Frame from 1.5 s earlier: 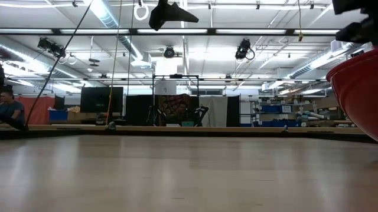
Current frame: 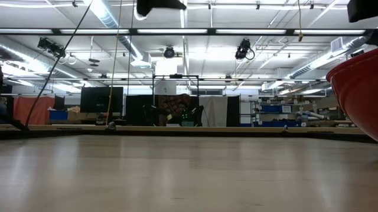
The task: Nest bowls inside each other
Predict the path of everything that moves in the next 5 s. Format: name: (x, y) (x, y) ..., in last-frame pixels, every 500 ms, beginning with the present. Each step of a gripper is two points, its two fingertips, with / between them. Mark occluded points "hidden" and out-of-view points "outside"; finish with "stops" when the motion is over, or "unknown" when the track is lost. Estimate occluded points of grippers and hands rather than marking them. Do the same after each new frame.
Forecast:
robot's left gripper: (187, 10)/outside (149, 19)/(153, 3) (125, 46)/(126, 37) (120, 62)/(121, 58) (118, 61)/(118, 60) (115, 73)/(115, 73) stops
robot's right gripper: outside (338, 42)/(339, 59) (302, 56)/(304, 68) (290, 64)/(291, 75) (286, 68)/(288, 77) (288, 80)/(290, 86) stops

